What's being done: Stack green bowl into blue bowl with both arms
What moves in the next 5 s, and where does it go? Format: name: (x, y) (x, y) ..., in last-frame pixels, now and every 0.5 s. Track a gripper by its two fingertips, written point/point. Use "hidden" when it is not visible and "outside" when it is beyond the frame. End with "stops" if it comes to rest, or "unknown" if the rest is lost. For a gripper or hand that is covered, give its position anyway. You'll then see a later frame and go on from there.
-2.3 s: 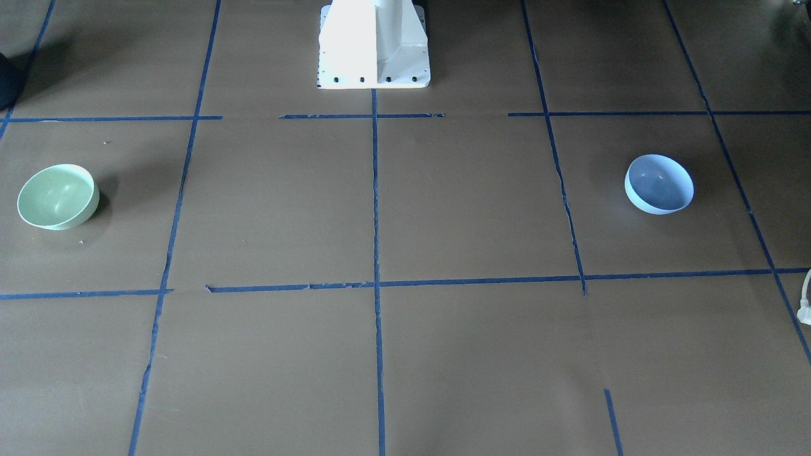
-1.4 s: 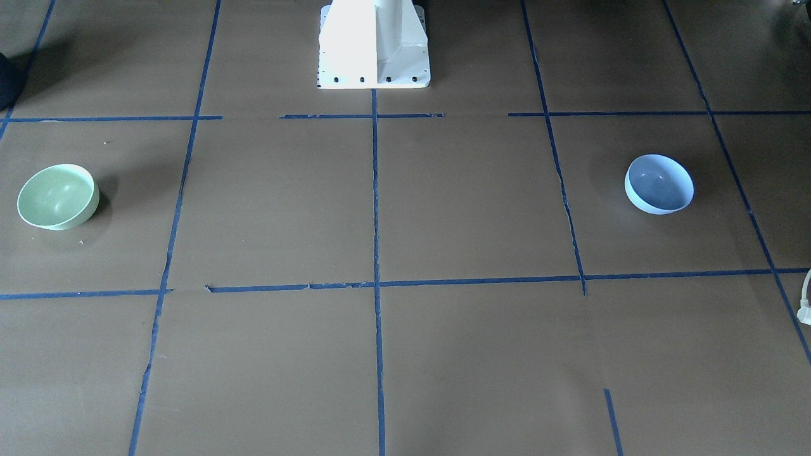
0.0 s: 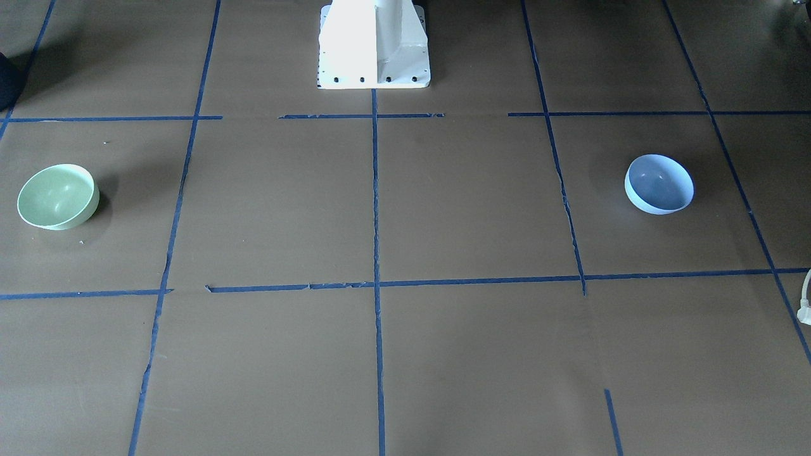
blue bowl: (659, 185) (659, 185) (659, 185) (659, 185) (659, 185) (656, 186) (654, 187) (586, 191) (485, 197) (421, 206) (372, 214)
robot's left gripper: outside outside outside/(777, 164) (760, 173)/(720, 174) (725, 188)/(688, 191) (698, 187)/(662, 189) (676, 189)/(672, 190) (647, 179)/(645, 179) (521, 194)/(519, 194) (418, 209)/(416, 209) (403, 213)/(400, 213)

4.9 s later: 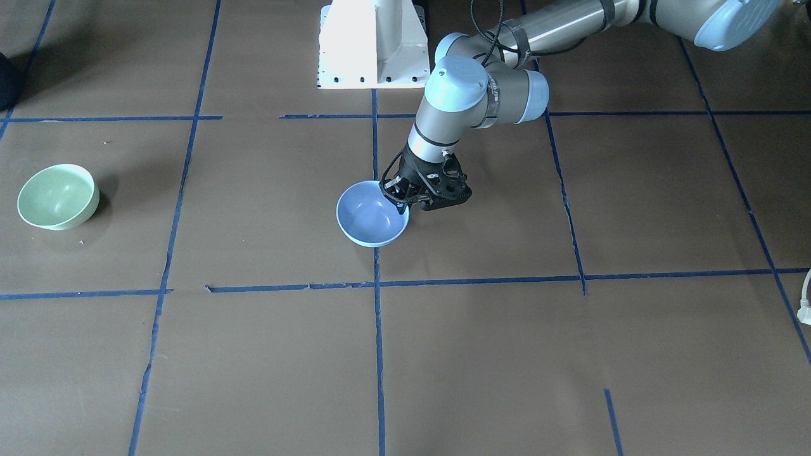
green bowl: (58, 198) (58, 198) (58, 198) (59, 198) (63, 198) (67, 198) (119, 201) (213, 207) (286, 209) (339, 206) (366, 206)
robot's left gripper: (403, 213)/(400, 214) (425, 206)/(404, 211) (482, 174)/(439, 182) (550, 140)/(501, 141) (591, 135)/(540, 132) (606, 144)/(555, 145) (632, 149)/(583, 155) (678, 153)/(626, 159) (741, 165)/(685, 168) (768, 171)/(712, 172) (771, 171)/(714, 173)
robot's right gripper: outside outside (5, 210)/outside (44, 214)/(5, 216) (62, 213)/(26, 215) (56, 215)/(53, 216) (83, 211)/(81, 211) (172, 224)/(170, 225) (310, 215)/(308, 216) (340, 210)/(338, 210) (342, 211)/(341, 212)

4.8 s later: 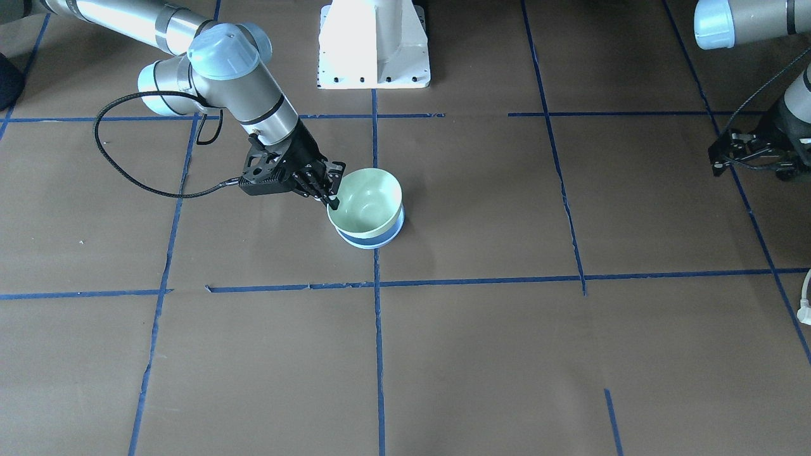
robot's left gripper: (770, 171)/(713, 173) (771, 171)/(715, 173) (772, 170)/(716, 172) (779, 169)/(722, 171) outside/(764, 173) outside outside stops
robot's right gripper: (341, 211)/(340, 211) (345, 212)/(342, 213) (364, 217)/(331, 218) (341, 216)/(298, 216) (244, 222)/(194, 229) (109, 229)/(55, 241) (1, 218)/outside outside outside outside outside

